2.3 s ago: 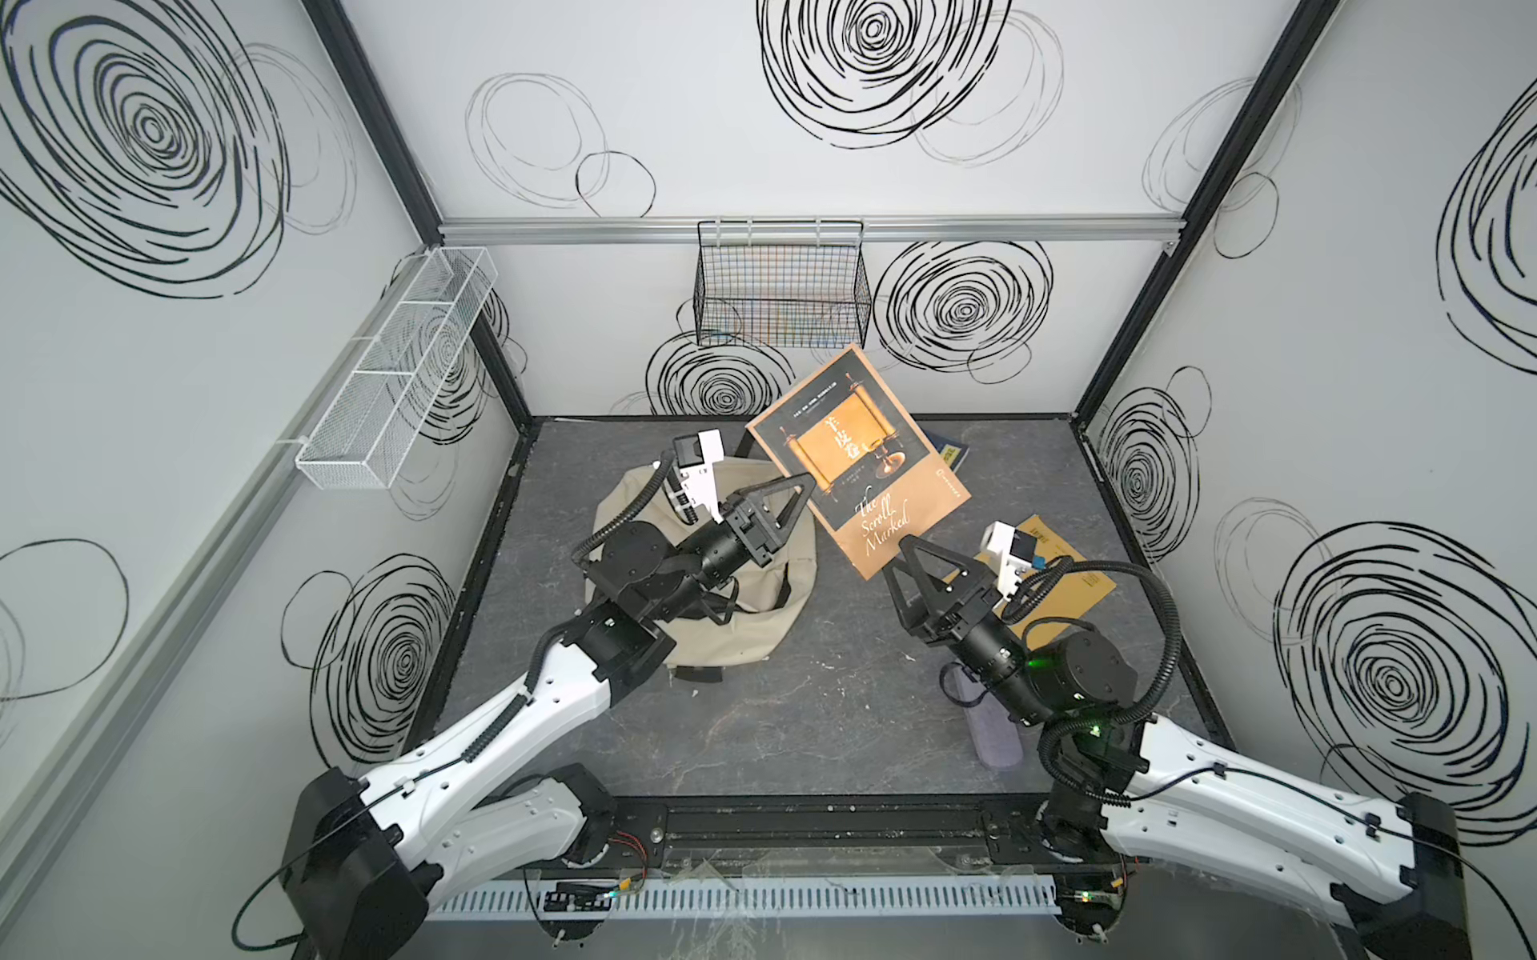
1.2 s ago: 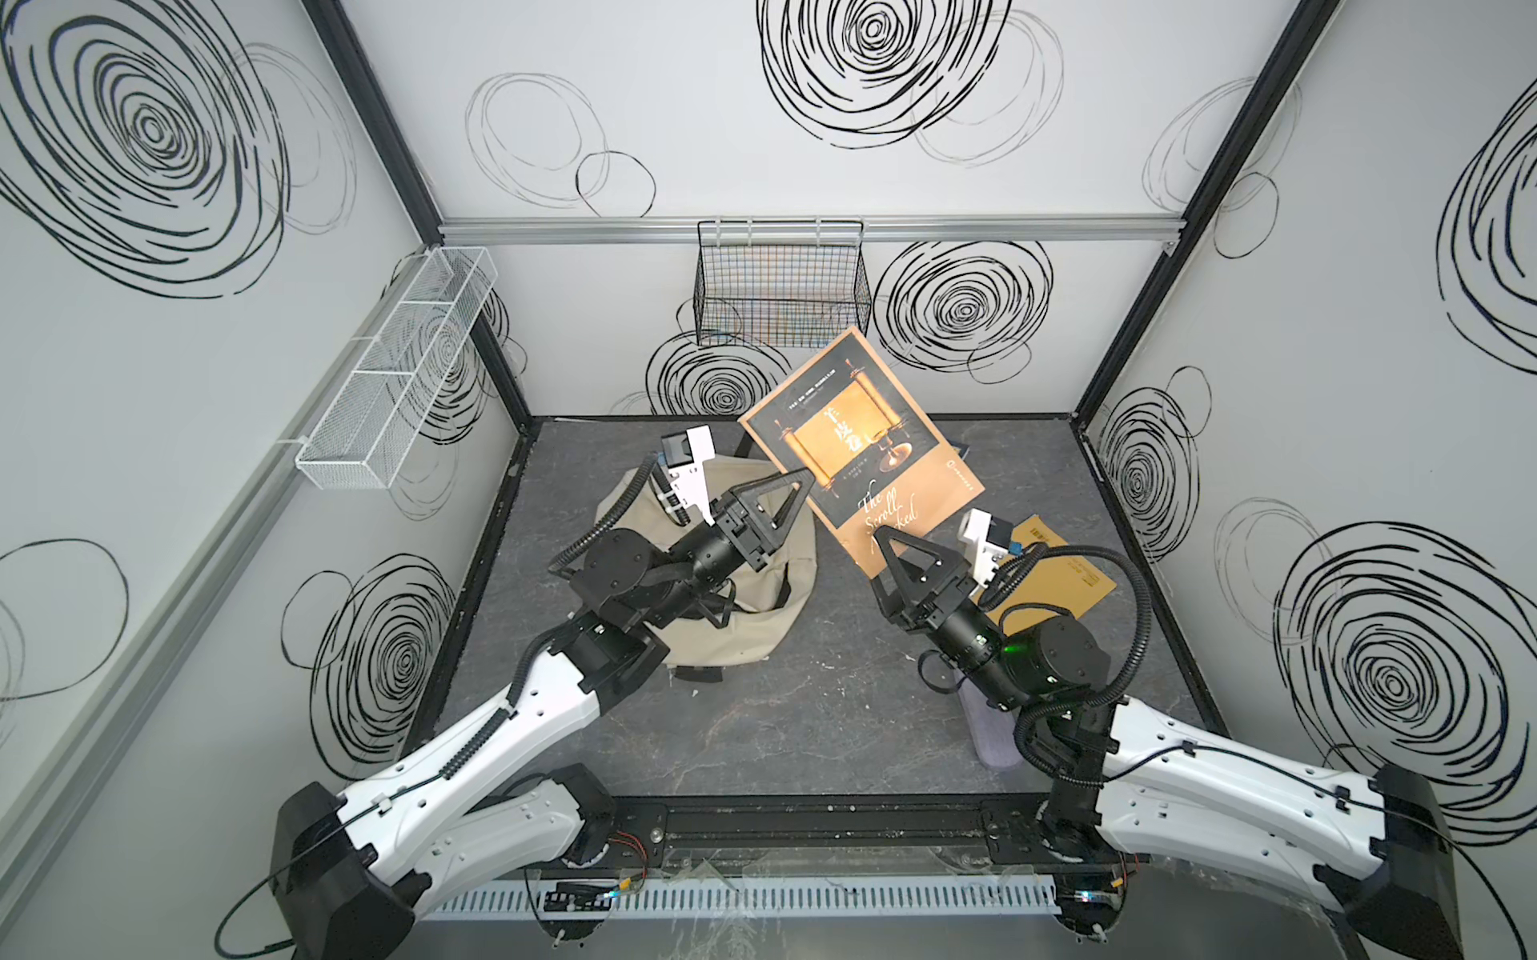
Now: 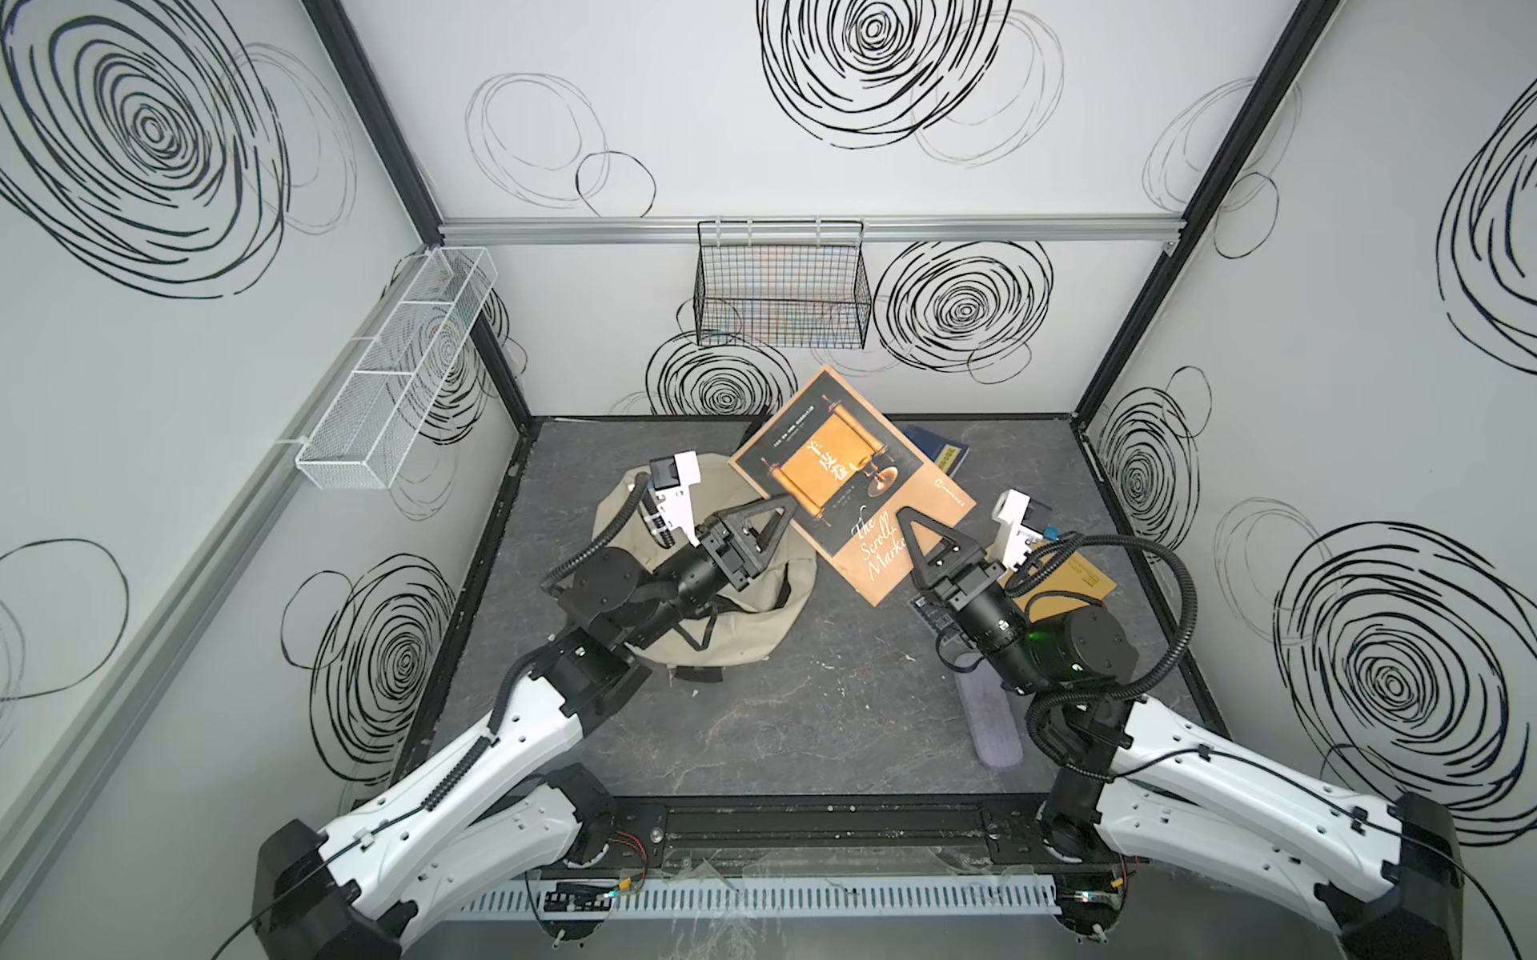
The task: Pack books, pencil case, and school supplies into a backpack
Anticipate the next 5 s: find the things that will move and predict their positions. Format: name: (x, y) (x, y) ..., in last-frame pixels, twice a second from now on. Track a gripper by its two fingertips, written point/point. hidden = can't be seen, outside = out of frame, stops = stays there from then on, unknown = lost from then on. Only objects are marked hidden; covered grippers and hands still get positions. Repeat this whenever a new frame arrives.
orange and black book: (853, 482) (889, 502) (893, 506) (897, 514) (866, 550) (836, 602) (820, 608) (804, 565) (767, 566) (749, 581) (749, 588)
beige backpack: (706, 562) (706, 562) (706, 562) (706, 562) (719, 578) (726, 588) (733, 585) (745, 584) stops
left gripper: (795, 499)/(790, 511) (721, 557)/(706, 583) (725, 600)/(711, 612) (725, 594)/(713, 606) (719, 545)/(717, 558) (727, 521)/(729, 534) (738, 515)/(741, 527) (749, 517)/(751, 529) (750, 516)/(752, 528) (741, 515)/(744, 527) (757, 492)/(754, 514)
right gripper: (903, 509)/(905, 521) (927, 523)/(929, 533) (932, 528)/(934, 538) (932, 532)/(934, 542) (903, 560)/(905, 570) (871, 607)/(874, 617) (849, 612)/(851, 622) (820, 567)/(822, 577) (777, 552)/(779, 562) (778, 534)/(770, 553) (870, 493)/(850, 521)

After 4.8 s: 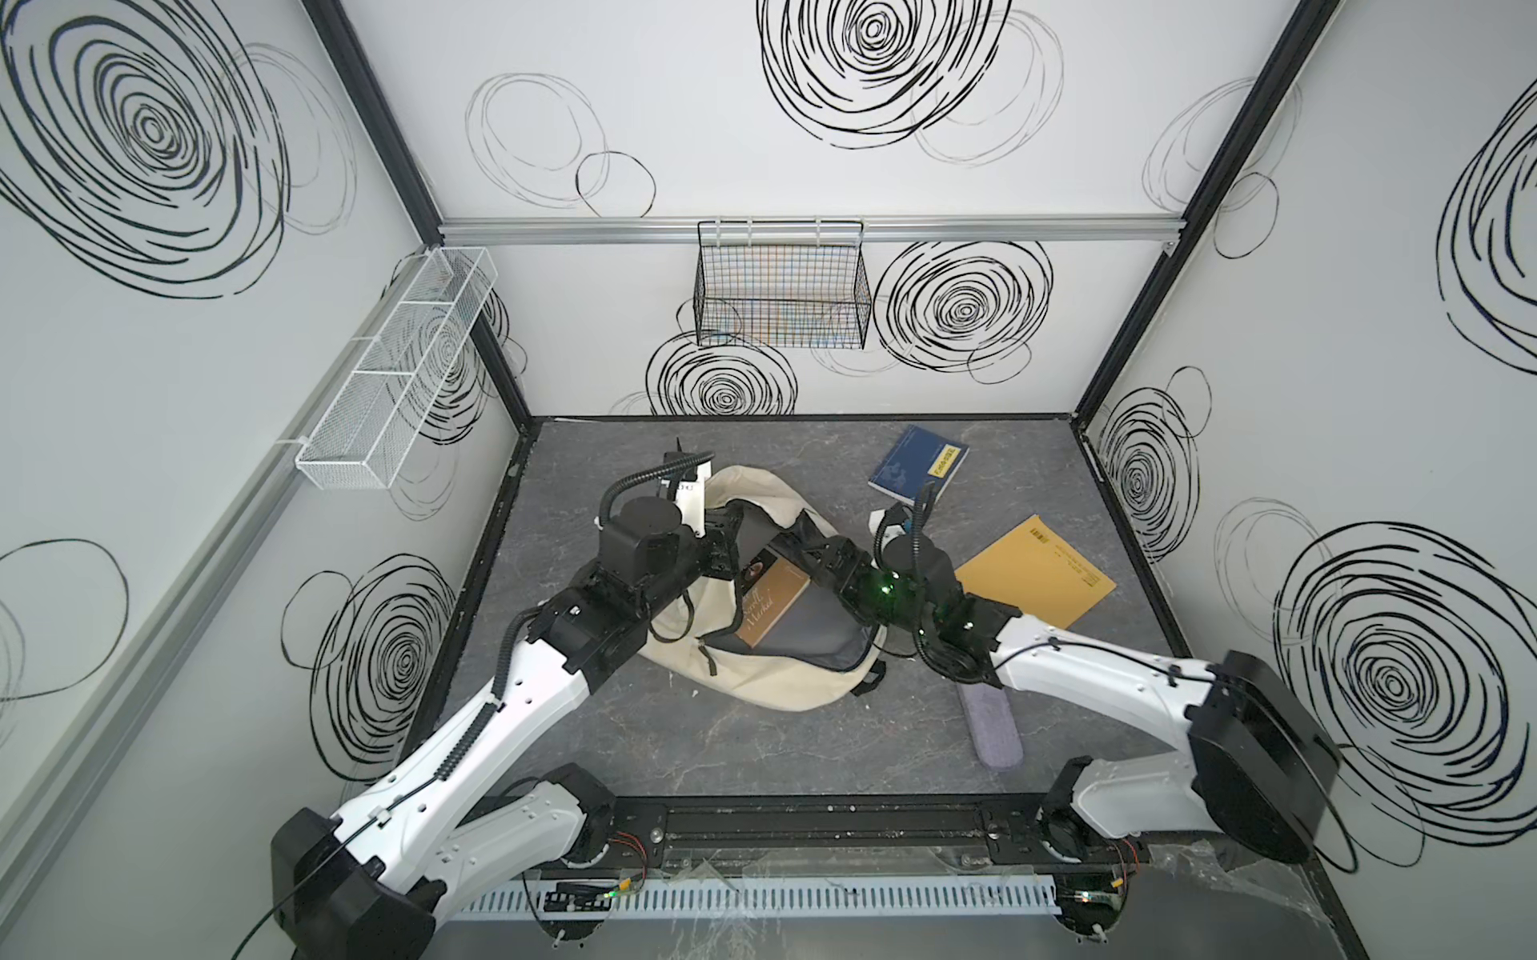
blue book with yellow label: (917, 466) (917, 466) (916, 466) (914, 466) (912, 465) (910, 463) (908, 461) (904, 461) (893, 474) stops
left gripper: (733, 516)/(735, 528) (792, 456)/(783, 492) (829, 464)/(822, 494) (866, 471)/(862, 495) (895, 477)/(892, 496) (890, 476)/(887, 494) (885, 475)/(882, 492) (884, 477)/(881, 492) (868, 480)/(866, 496) stops
right gripper: (800, 514)/(776, 545) (975, 463)/(961, 485) (965, 456)/(950, 478) (954, 449)/(940, 471) (947, 440)/(933, 461) (952, 418)/(939, 438) (957, 396)/(945, 415) (945, 418)/(935, 435) (934, 457)/(928, 472) stops

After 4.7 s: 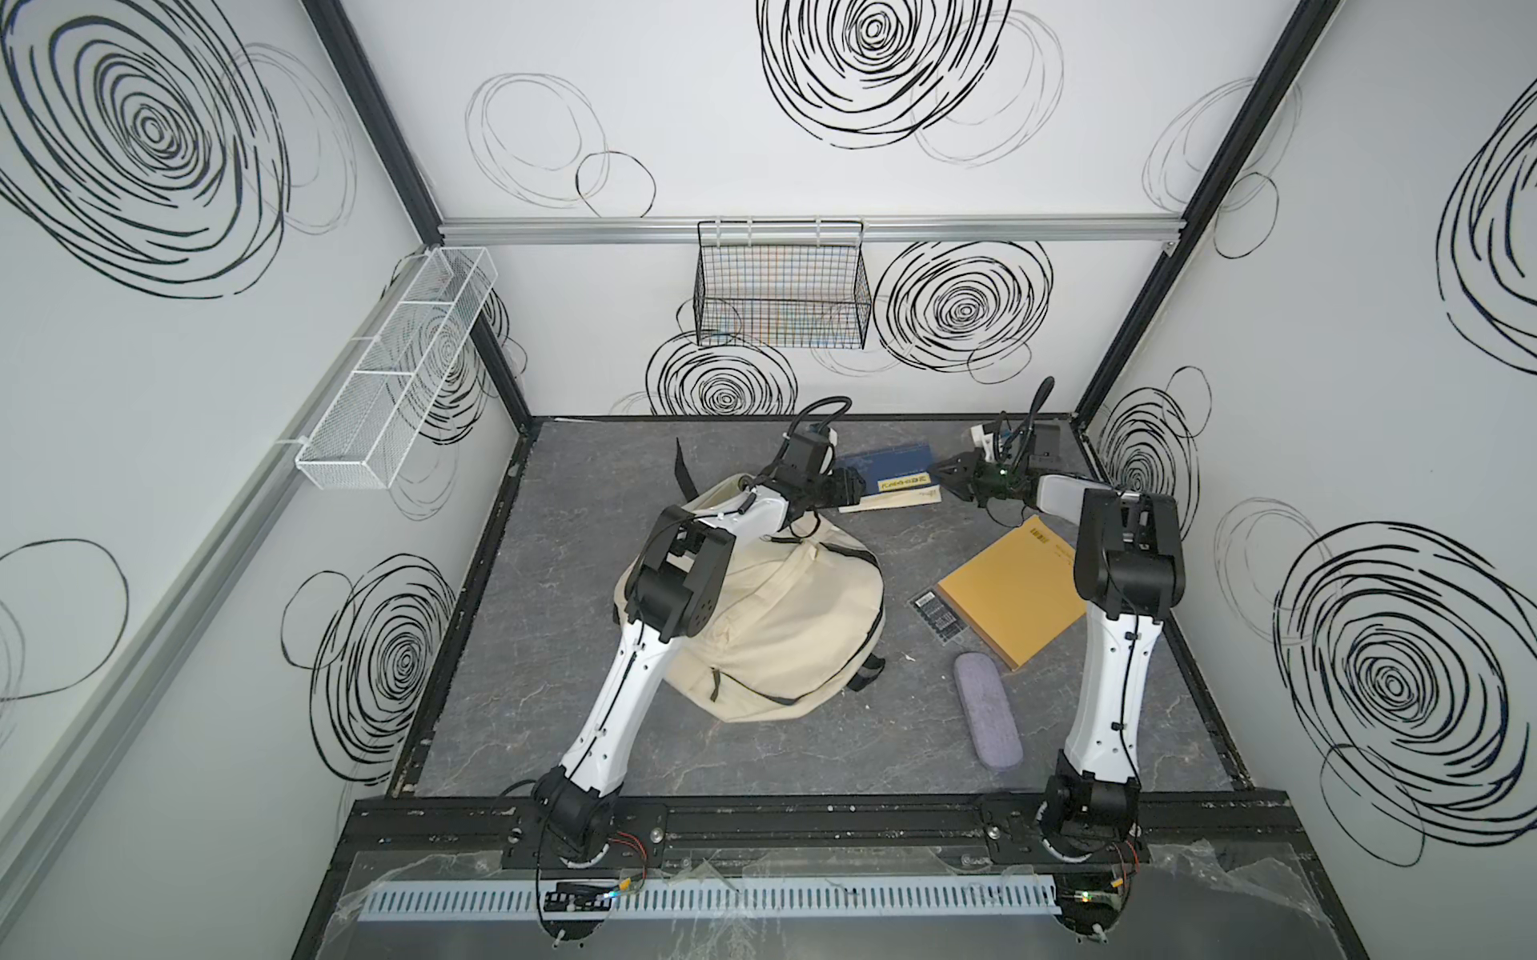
blue book with yellow label: (886, 475) (889, 480) (889, 480) (892, 449) (896, 418) (872, 430) (864, 446) (851, 456) (834, 467) (830, 492) (876, 507)
left gripper: (860, 478)/(860, 497) (862, 480)/(860, 497) (865, 482)/(862, 497) (848, 462)/(845, 475) (831, 442)/(829, 454) (816, 452)/(813, 462) (811, 452)/(809, 462) (802, 450)/(800, 459) (791, 455)/(788, 465) (787, 475)/(785, 484) (814, 517)/(807, 529)
right gripper: (932, 463)/(929, 478) (927, 463)/(929, 480) (927, 475)/(929, 485) (934, 444)/(937, 454) (941, 413)/(944, 422) (934, 432)/(937, 442) (928, 445)/(930, 454) (922, 452)/(924, 462) (927, 442)/(917, 459) (909, 461)/(892, 482) (892, 502)/(894, 512)

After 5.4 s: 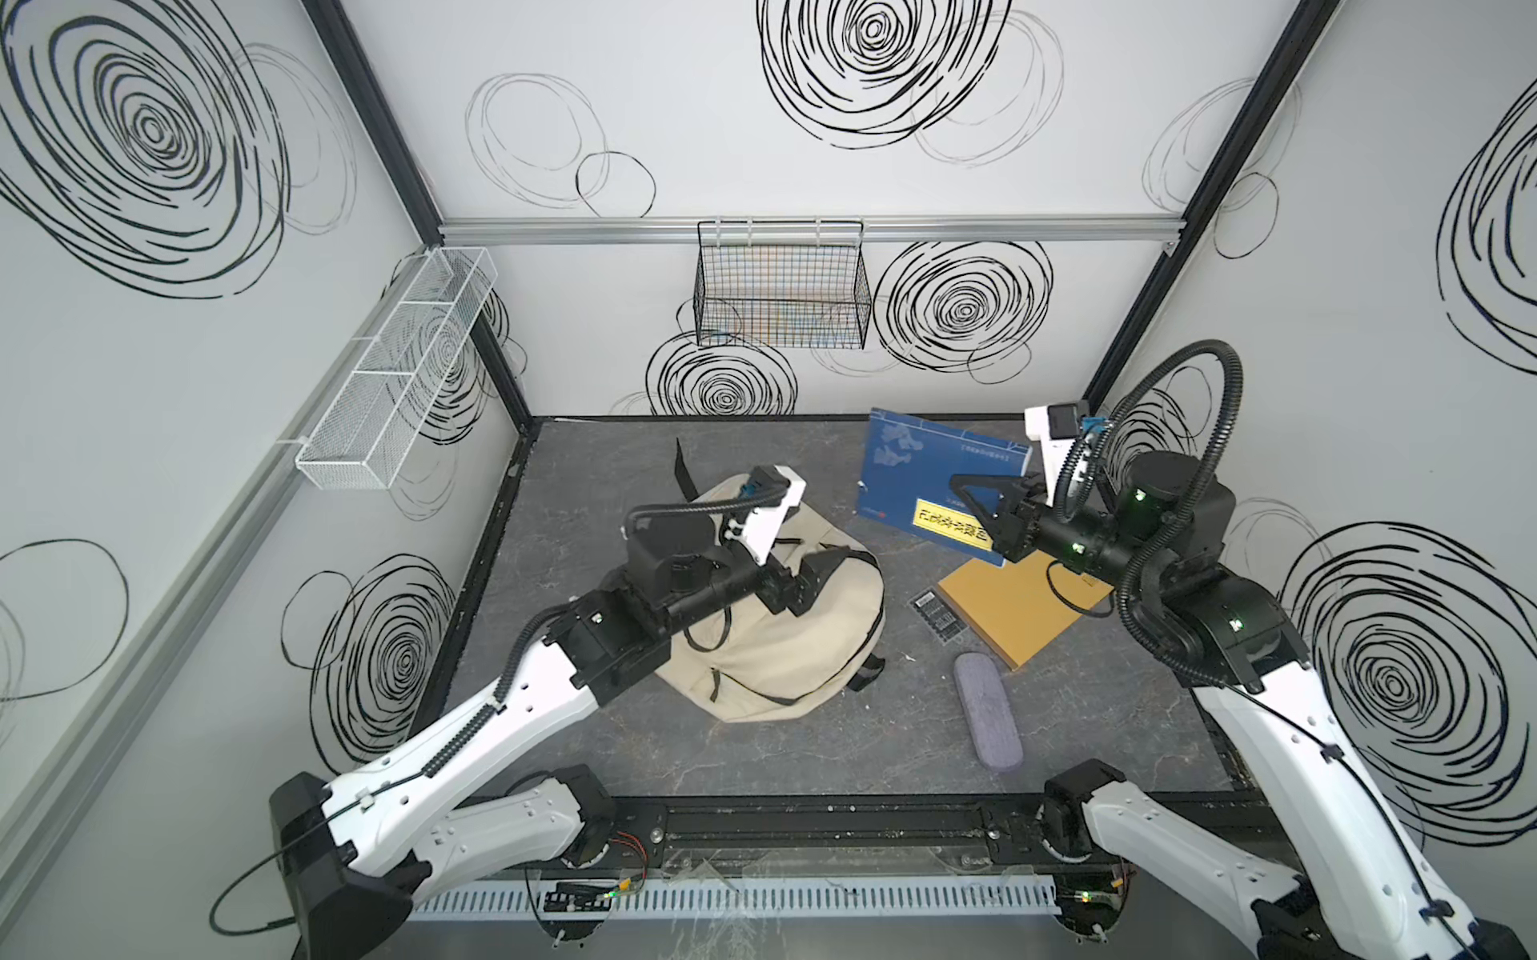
blue book with yellow label: (941, 485) (1011, 516) (999, 530) (930, 573) (862, 616) (829, 589) (798, 574) (778, 571) hidden hidden hidden
left gripper: (845, 554)/(829, 576) (879, 660)/(867, 689) (874, 610)/(869, 631) (840, 589)/(837, 607) (807, 568)/(804, 582) (801, 581)/(798, 596) (801, 591)/(797, 604) (795, 593)/(790, 605) (819, 575)/(809, 594) (866, 552)/(848, 583) (942, 556)/(921, 596)
right gripper: (951, 478)/(953, 487) (1018, 506)/(1021, 516) (1006, 521)/(1009, 530) (942, 563)/(945, 572) (878, 604)/(881, 614) (839, 572)/(841, 581) (811, 560)/(813, 571) (792, 559)/(795, 571) (875, 555)/(877, 577) (1009, 559)/(1018, 584) (1082, 587)/(1100, 614)

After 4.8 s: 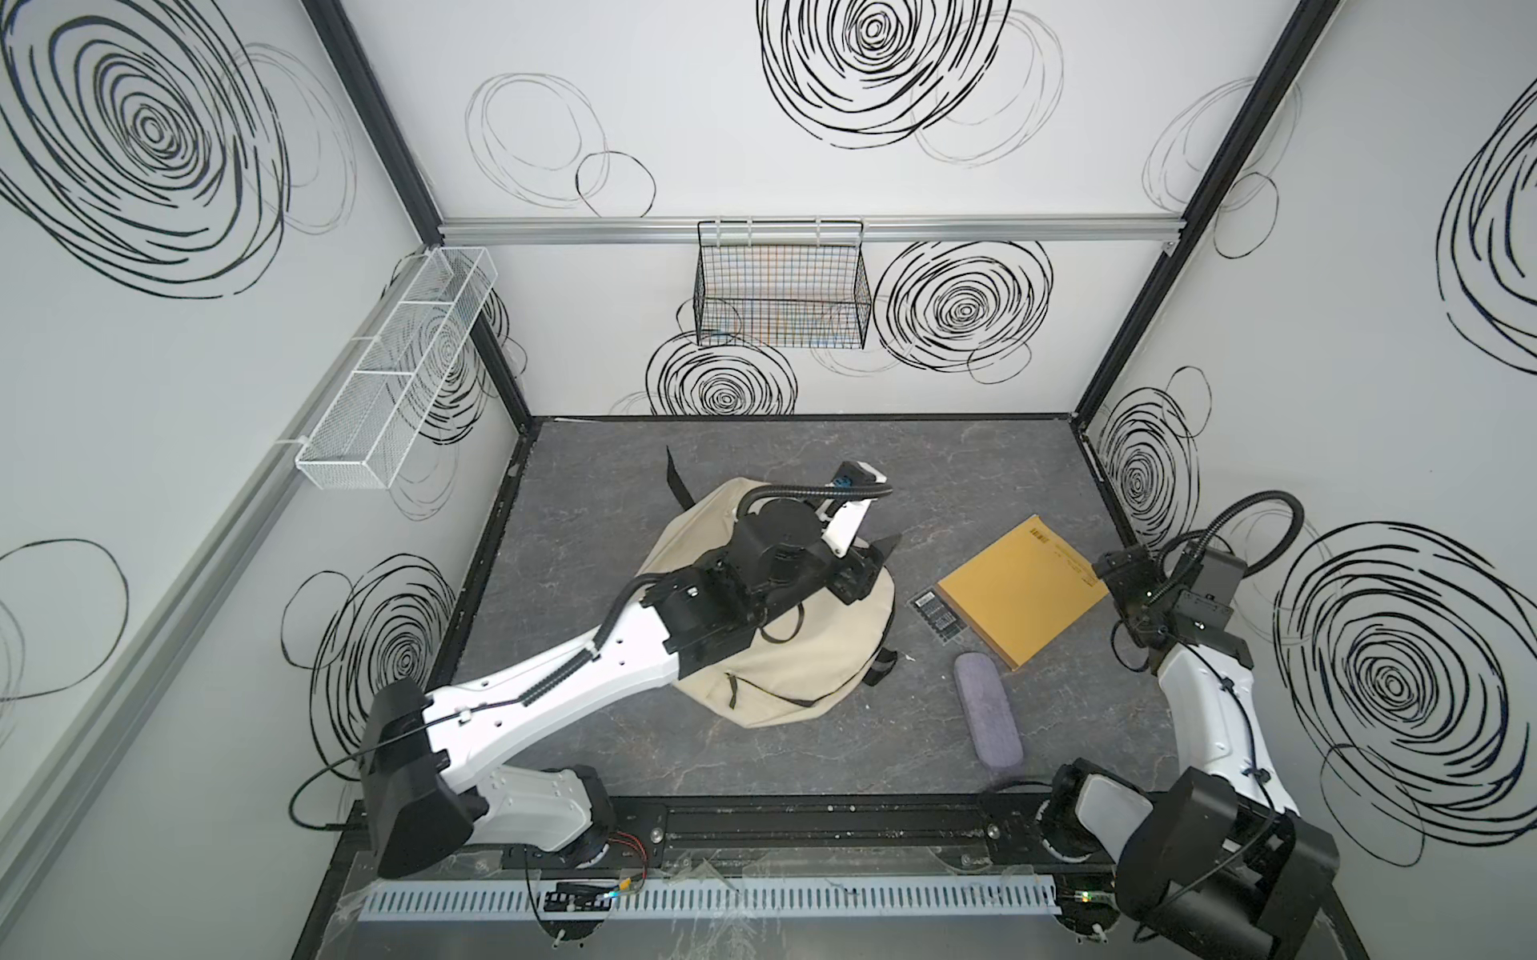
yellow book: (1025, 590) (1025, 590) (1025, 590) (1023, 583) (1023, 573) (1023, 564) (1027, 539) (1031, 514) (1024, 512) (1011, 529) (1002, 551)
left gripper: (898, 538)/(874, 576) (979, 573)/(961, 609) (1002, 586)/(987, 614) (975, 559)/(965, 588) (975, 561)/(966, 587) (975, 559)/(968, 583) (962, 551)/(956, 572) (949, 543)/(944, 561) (953, 548)/(947, 563) (967, 560)/(960, 571) (969, 562)/(964, 572)
right gripper: (1098, 562)/(1112, 588) (1062, 602)/(1081, 627) (1037, 600)/(1057, 624) (1033, 590)/(1049, 612) (1032, 587)/(1045, 606) (1023, 583)/(1037, 602) (1027, 566)/(1039, 586) (1031, 549)/(1041, 570) (1025, 544)/(1036, 567) (1014, 549)/(1026, 574) (1010, 558)/(1021, 590)

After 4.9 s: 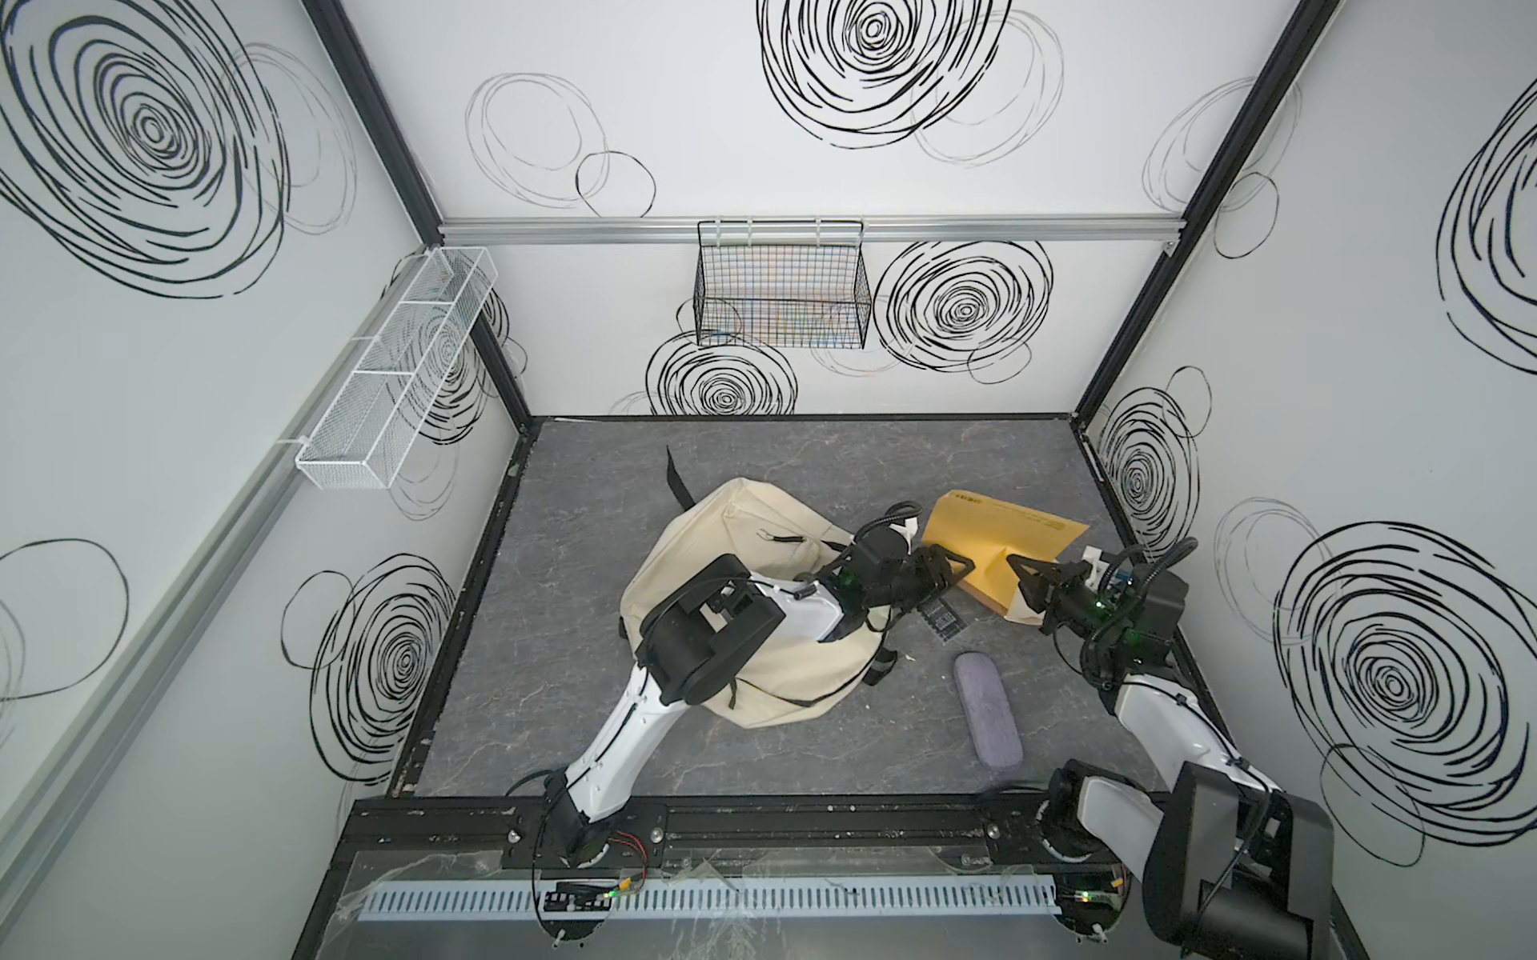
yellow book: (1002, 554) (1004, 535) (961, 520) (906, 449) (875, 413) (852, 413) (834, 433) (859, 430) (914, 439) (1051, 437) (1100, 478)
left gripper: (973, 562)/(968, 571) (956, 564)/(951, 574) (938, 509)/(936, 516) (872, 446)/(869, 454) (819, 426)/(814, 435) (831, 431)/(828, 441) (829, 439)/(827, 448) (830, 455)/(828, 467) (842, 487)/(840, 505) (851, 557)/(854, 618) (896, 652)/(876, 689)
right gripper: (1009, 557)/(1021, 586) (1013, 562)/(1021, 607) (1033, 528)/(1039, 567) (974, 494)/(977, 521) (986, 478)/(969, 523) (933, 504)/(900, 519) (904, 471)/(882, 529) (929, 450)/(919, 499) (950, 441)/(950, 453) (1053, 451)/(1055, 463) (1083, 486)/(1086, 498)

